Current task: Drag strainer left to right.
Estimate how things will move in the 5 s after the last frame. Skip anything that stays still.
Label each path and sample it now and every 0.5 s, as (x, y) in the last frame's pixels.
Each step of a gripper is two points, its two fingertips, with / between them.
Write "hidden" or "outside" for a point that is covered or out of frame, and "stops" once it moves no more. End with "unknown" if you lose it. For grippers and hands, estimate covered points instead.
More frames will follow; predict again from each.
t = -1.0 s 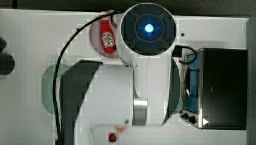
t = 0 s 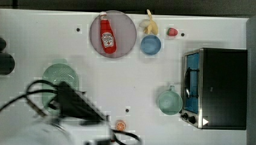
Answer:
green oval strainer: (60, 89) (60, 89) (60, 89) (60, 89) (60, 89) (60, 90) (70, 92) (85, 90) (99, 89) (113, 89) (128, 89)
gripper: (100, 121)/(76, 97) (56, 111)/(38, 94) (50, 106)/(42, 87) (61, 106)/(59, 89) (69, 106)/(68, 90) (72, 101)/(72, 85) (84, 101)/(85, 85) (97, 99)/(98, 83) (113, 96)/(114, 80) (133, 96)/(135, 79) (143, 97)/(144, 81)

